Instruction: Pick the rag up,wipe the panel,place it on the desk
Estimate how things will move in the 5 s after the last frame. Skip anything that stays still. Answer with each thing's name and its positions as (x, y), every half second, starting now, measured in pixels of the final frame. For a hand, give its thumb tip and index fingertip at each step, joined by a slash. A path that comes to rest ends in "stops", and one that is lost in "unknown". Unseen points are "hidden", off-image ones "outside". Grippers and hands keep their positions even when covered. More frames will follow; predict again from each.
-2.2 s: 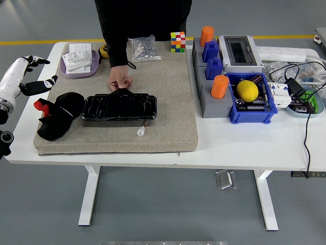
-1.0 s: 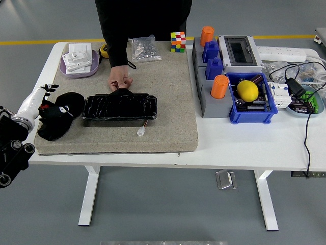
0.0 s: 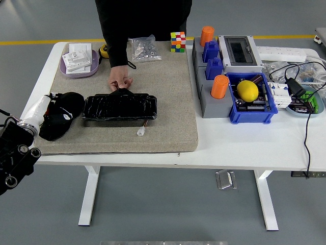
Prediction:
black rag with red tag: (60, 115) (60, 115) (61, 116) (61, 114) (61, 112) (57, 108) (65, 102) (79, 105) (95, 104) (111, 105) (124, 109)
white and black robot hand: (71, 115)/(62, 95) (70, 117)/(61, 97) (68, 115)/(60, 98) (68, 113)/(60, 97) (68, 110)/(60, 95) (63, 106)/(55, 91) (71, 100)/(62, 85) (85, 103)/(76, 86) (100, 103)/(94, 86) (117, 104)/(112, 85) (129, 108)/(126, 89)

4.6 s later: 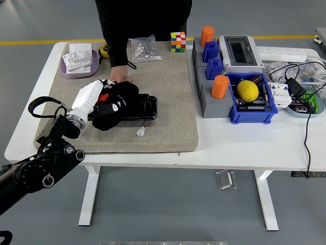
black rag with red tag: (114, 105) (126, 110) (134, 113) (140, 116) (135, 114) (121, 109) (108, 106) (96, 104) (85, 102) (81, 102) (92, 102)
white and black robot hand: (120, 104)/(116, 86) (132, 109)/(129, 90) (140, 114)/(139, 94) (146, 118)/(147, 97) (141, 115)/(139, 95) (126, 109)/(123, 90) (114, 106)/(109, 87) (101, 104)/(94, 86) (90, 102)/(83, 85) (87, 101)/(79, 84) (97, 101)/(91, 83)

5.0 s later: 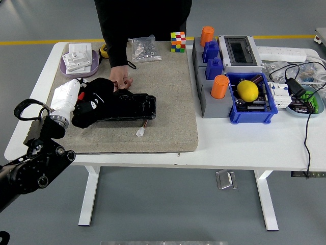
black rag with red tag: (92, 102) (112, 106) (128, 110) (136, 114) (137, 115) (126, 112) (110, 108) (92, 105) (82, 105) (85, 104) (105, 103)
white and black robot hand: (97, 101)/(91, 83) (118, 106)/(114, 87) (134, 111)/(132, 90) (143, 116)/(142, 95) (143, 116)/(143, 96) (131, 113)/(129, 93) (115, 109)/(112, 90) (97, 105)/(92, 86) (87, 105)/(80, 86) (90, 104)/(84, 85) (110, 104)/(108, 85)

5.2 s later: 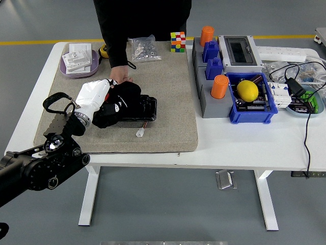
black rag with red tag: (115, 104) (129, 107) (137, 111) (136, 111) (125, 108) (109, 104) (99, 102) (88, 102) (74, 103) (64, 104) (60, 107)
white and black robot hand: (121, 104)/(119, 85) (134, 109)/(135, 88) (142, 113)/(143, 91) (141, 113)/(142, 92) (131, 109)/(131, 89) (114, 104)/(113, 85) (105, 102)/(102, 83) (93, 102)/(89, 83) (80, 104)/(75, 85) (69, 103)/(62, 85) (66, 106)/(57, 89)
human hand on the right: outside (187, 6)/(186, 18) (185, 6)/(183, 21) outside outside outside outside (184, 12)/(181, 25) (183, 16)/(181, 27) stops

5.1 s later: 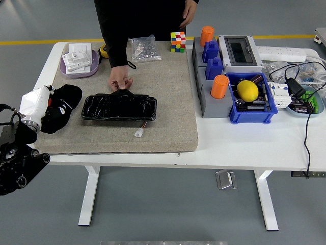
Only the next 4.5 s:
black rag with red tag: (60, 108) (58, 113) stops
white and black robot hand: (66, 107)/(57, 90) (65, 112)/(56, 96) (64, 113)/(56, 97) (63, 114)/(55, 97) (59, 110)/(49, 92) (60, 97)/(49, 81) (63, 82)/(48, 70) (58, 73)/(45, 63) (46, 64)/(37, 56) (38, 59)/(33, 53)
human hand on the left: (123, 88)/(115, 91) (120, 88)/(115, 90) (115, 87)/(111, 90) stops

